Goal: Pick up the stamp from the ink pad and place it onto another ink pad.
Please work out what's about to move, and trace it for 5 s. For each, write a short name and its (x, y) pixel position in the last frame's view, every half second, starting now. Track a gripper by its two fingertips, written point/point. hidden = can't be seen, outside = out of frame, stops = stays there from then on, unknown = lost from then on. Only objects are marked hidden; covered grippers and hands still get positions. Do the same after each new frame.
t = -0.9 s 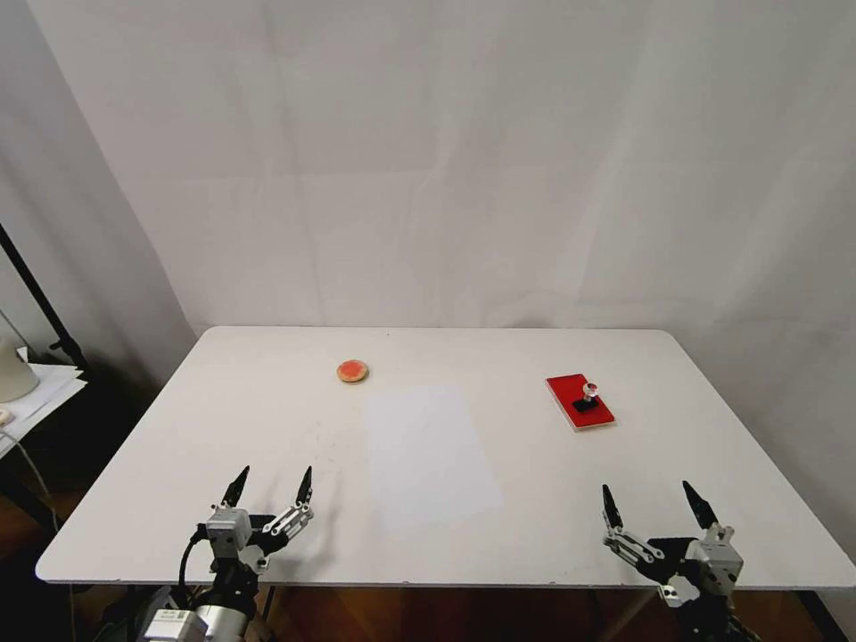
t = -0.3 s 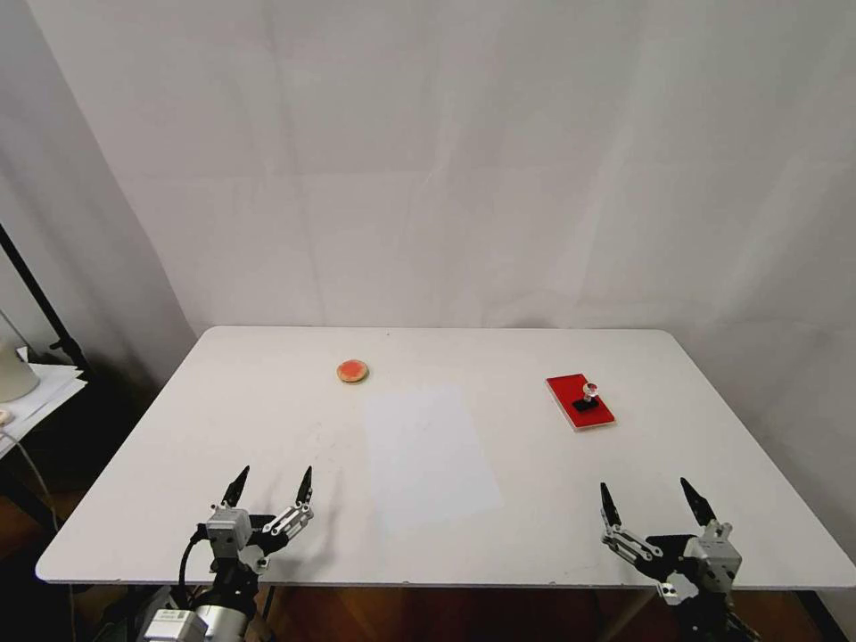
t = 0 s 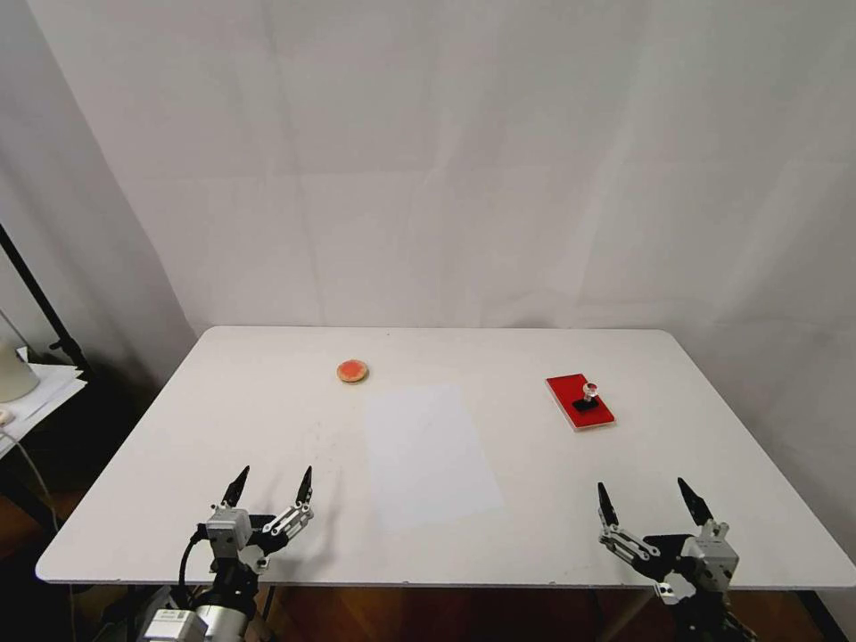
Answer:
small stamp with clear handle and black base: (587, 397) (587, 397) (587, 397) (587, 397) (587, 397) (588, 400) (582, 380) (493, 395) (404, 411) (391, 372) (364, 357)
robot's right gripper: (683, 479)/(606, 482) (666, 424)/(601, 429) (628, 397)/(577, 396) (615, 392)/(567, 390) (604, 388)/(572, 386) (591, 390)/(586, 390) (584, 368)/(579, 368) (412, 364)/(408, 367) (402, 399)/(398, 402) (398, 365)/(394, 368) (337, 340)/(333, 343)

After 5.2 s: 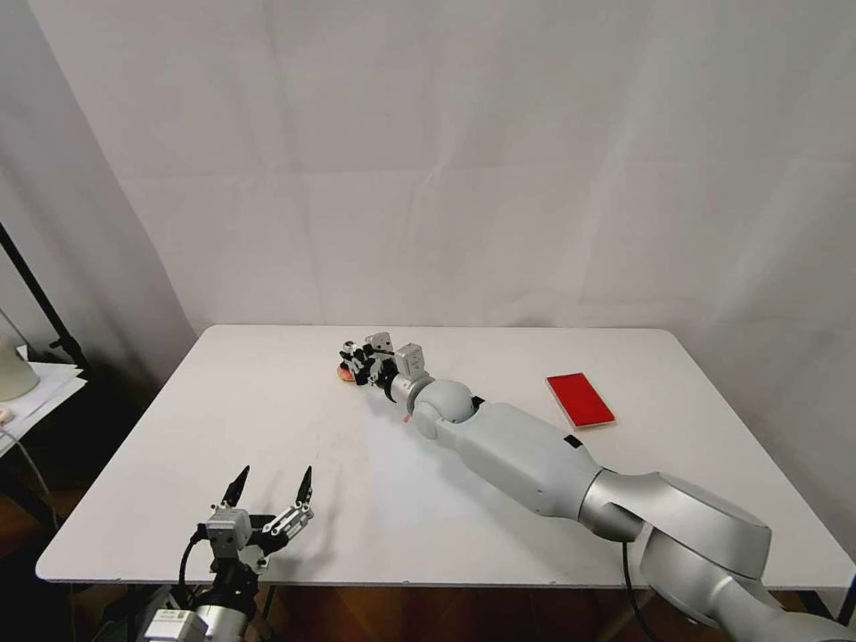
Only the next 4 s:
robot's right gripper: (347, 347)/(343, 349) (344, 347)/(340, 349) (341, 350)/(337, 351) (345, 352)/(341, 354) (351, 350)/(337, 357) (365, 347)/(329, 368) (423, 338)/(383, 373) (649, 344)/(585, 357) (709, 476)/(633, 475)

